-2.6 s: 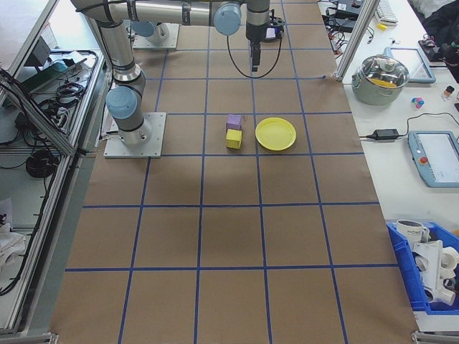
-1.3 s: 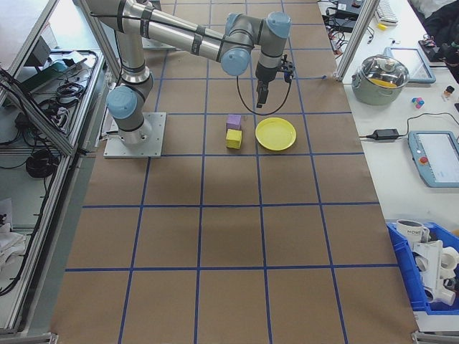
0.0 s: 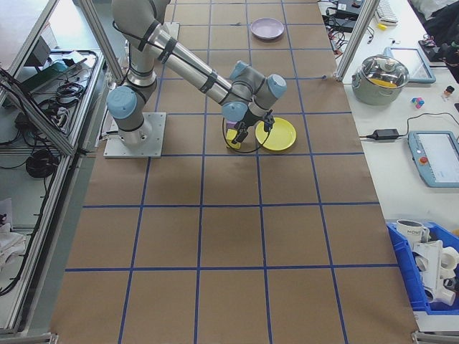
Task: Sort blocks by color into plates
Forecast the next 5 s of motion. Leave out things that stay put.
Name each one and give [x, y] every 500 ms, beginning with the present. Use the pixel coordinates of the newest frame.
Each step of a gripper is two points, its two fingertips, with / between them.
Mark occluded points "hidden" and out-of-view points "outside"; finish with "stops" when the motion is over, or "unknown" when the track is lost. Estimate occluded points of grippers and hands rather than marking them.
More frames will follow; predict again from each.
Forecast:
yellow block: [234, 139] [234, 139] [236, 138] [244, 133] [252, 128] [266, 127] [280, 127] [281, 130] stops
robot's right gripper: [237, 128]/[234, 142] [236, 130]/[234, 144] [233, 139]/[233, 141] [235, 140]/[235, 140] [250, 130]/[250, 130] [269, 117]/[269, 117] [278, 115]/[279, 129] [276, 113]/[277, 127] [255, 102]/[253, 116] [239, 109]/[235, 123] [235, 113]/[233, 127]

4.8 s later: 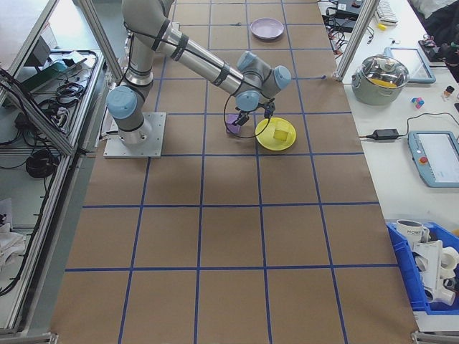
purple block: [234, 124] [234, 124] [235, 121] [239, 109] [242, 95] [239, 77] [238, 61] [240, 65] stops
robot's left gripper: outside outside outside outside outside outside outside outside outside outside/[256, 3] [256, 21]/[255, 30]
robot's right gripper: [237, 112]/[234, 126] [233, 115]/[231, 127] [231, 123]/[231, 123] [237, 117]/[237, 117] [243, 88]/[243, 88] [242, 63]/[242, 63] [241, 52]/[233, 62] [243, 49]/[234, 59] [254, 50]/[246, 63] [256, 65]/[254, 79] [250, 64]/[250, 78]

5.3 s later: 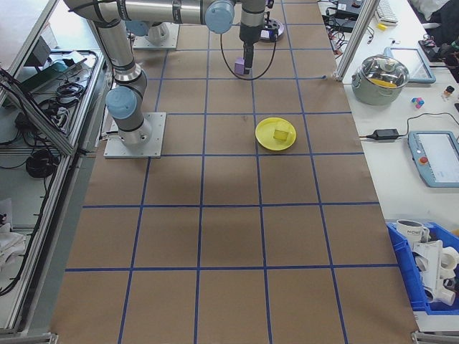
robot's left gripper: [252, 31]/[252, 41] [243, 42]/[242, 52] [245, 54]/[245, 64] [246, 57]/[246, 66] [243, 59]/[243, 69] [242, 66]/[242, 68] [244, 65]/[244, 65] [253, 45]/[253, 45] [257, 14]/[257, 14] [262, 11]/[262, 11] [269, 15]/[269, 18]

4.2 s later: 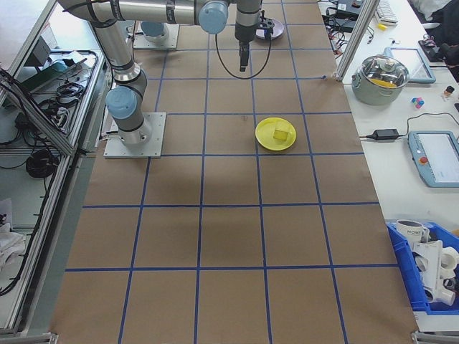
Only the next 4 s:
robot's left gripper: [257, 10]/[257, 10] [266, 14]/[266, 14] [269, 14]/[270, 20] [269, 13]/[271, 21] [269, 11]/[271, 20] [272, 5]/[274, 15] outside/[272, 4] outside outside

